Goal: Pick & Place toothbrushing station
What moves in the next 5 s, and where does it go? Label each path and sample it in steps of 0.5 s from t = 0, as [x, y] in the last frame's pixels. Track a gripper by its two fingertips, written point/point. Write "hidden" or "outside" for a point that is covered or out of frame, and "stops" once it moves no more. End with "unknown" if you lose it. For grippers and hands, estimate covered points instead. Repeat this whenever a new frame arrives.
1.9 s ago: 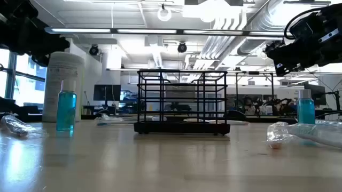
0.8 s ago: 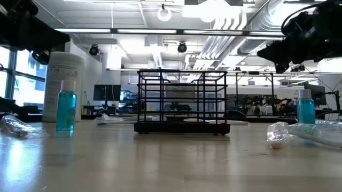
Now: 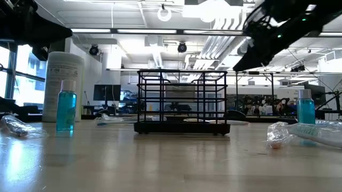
wrapped orange and white toothbrush: [216, 122] [216, 122] [216, 122] [216, 122] [216, 122] [218, 122] [221, 111] [222, 82] [221, 49] [219, 16] [214, 16]
robot's left gripper: [72, 32]/[72, 32] [75, 28]/[70, 19] [76, 32]/[71, 20] [76, 34]/[72, 24] [76, 35]/[72, 25] [76, 36]/[73, 25] [76, 36]/[73, 25] [76, 35]/[73, 24] outside [136, 12]/[137, 4] outside
robot's right gripper: [232, 70]/[233, 71] [217, 89]/[220, 89] [212, 111]/[214, 109] [213, 118]/[215, 116] [214, 125]/[216, 122] [218, 125]/[218, 124] [218, 115]/[218, 114] [211, 70]/[211, 70] [220, 27]/[220, 27] [211, 4]/[210, 4] outside/[202, 0]

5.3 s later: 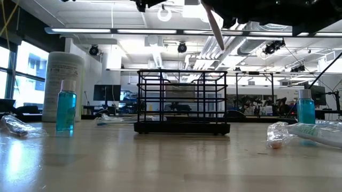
wrapped orange and white toothbrush: [211, 15] [209, 15] [208, 18] [208, 21] [208, 22] [208, 22] [208, 22] [208, 23] [191, 10] [168, 16] [156, 34]
robot's left gripper: outside outside outside [205, 0]/outside outside [201, 4]/outside outside outside outside outside [156, 12]/[156, 12]
robot's right gripper: outside/[202, 0] [201, 1]/[201, 1] [201, 4]/[201, 4] [200, 11]/[200, 11] [200, 13]/[200, 13] [200, 13]/[200, 13] [200, 12]/[200, 13] [201, 12]/[200, 13] [206, 10]/[207, 17] [208, 10]/[208, 17] [210, 6]/[207, 15]

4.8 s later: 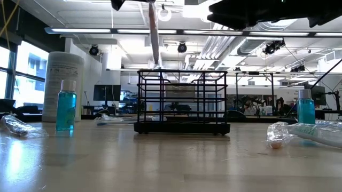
wrapped orange and white toothbrush: [153, 24] [159, 48] [160, 60] [159, 75] [156, 79] stops
robot's left gripper: [156, 1]/[156, 1] [162, 28]/[162, 28] [165, 42]/[165, 42] [162, 56]/[162, 55] [160, 59]/[160, 59] [158, 61]/[159, 60] [158, 62]/[161, 59] [159, 60]/[166, 52] [158, 50]/[164, 42] [141, 40]/[144, 33] [77, 57]/[80, 55]
robot's right gripper: [209, 8]/[207, 17] [210, 7]/[207, 16] [211, 9]/[207, 18] [211, 10]/[207, 18] [211, 8]/[207, 17] [211, 9]/[207, 17] [211, 9]/[207, 17] [211, 10]/[207, 19] [212, 12]/[207, 20] [212, 17]/[208, 25] [212, 18]/[208, 25]

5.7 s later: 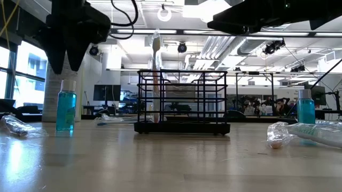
small blue mouthwash bottle: [66, 106] [66, 106] [66, 106] [66, 106] [66, 106] [65, 106] [65, 106] [65, 61] [88, 5] [142, 3] [169, 15]
robot's left gripper: [59, 74]/[76, 71] [60, 81]/[78, 79] [64, 85]/[82, 82] [64, 94]/[81, 93] [60, 100]/[77, 101] [62, 102]/[74, 103] [65, 103]/[69, 103] [54, 72]/[57, 71] outside [142, 5]/outside [169, 19]/[166, 14]
robot's right gripper: [213, 18]/[208, 25] [214, 23]/[208, 29] [214, 26]/[209, 32] [217, 25]/[209, 31] [218, 26]/[210, 32] [218, 26]/[210, 32] [218, 26]/[210, 32] [218, 26]/[210, 32] [218, 26]/[210, 33] [228, 22]/[221, 28] [234, 26]/[229, 30]

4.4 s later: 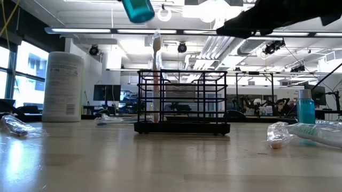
small blue mouthwash bottle: [136, 2] [167, 9] [174, 41] [179, 50] [177, 65] [177, 80] [181, 91] [181, 96] stops
robot's left gripper: outside [167, 11]/[164, 5] [174, 40]/[171, 37] [177, 48]/[175, 45] [175, 63]/[173, 60] [177, 80]/[174, 78] [181, 80]/[178, 78] [180, 92]/[177, 90] [179, 96]/[177, 94] stops
robot's right gripper: [224, 25]/[217, 31] [235, 23]/[228, 29] [236, 31]/[230, 35] [236, 31]/[230, 35] [237, 34]/[231, 37] [237, 35]/[231, 38] [238, 37]/[231, 39] [239, 39]/[232, 41] stops

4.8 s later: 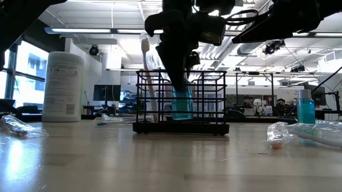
wrapped orange and white toothbrush: [150, 80] [150, 80] [150, 80] [150, 80] [150, 80] [150, 80] [150, 80] [150, 80] [153, 83] [157, 88] [157, 88]
robot's left gripper: [180, 97]/[176, 95] [180, 97]/[176, 95] [181, 97]/[177, 95] [181, 97]/[177, 95] [181, 97]/[177, 95] [181, 97]/[178, 95] [181, 97]/[177, 95] [181, 97]/[177, 96] [183, 88]/[181, 86] [173, 87]/[170, 86] [175, 86]/[172, 85]

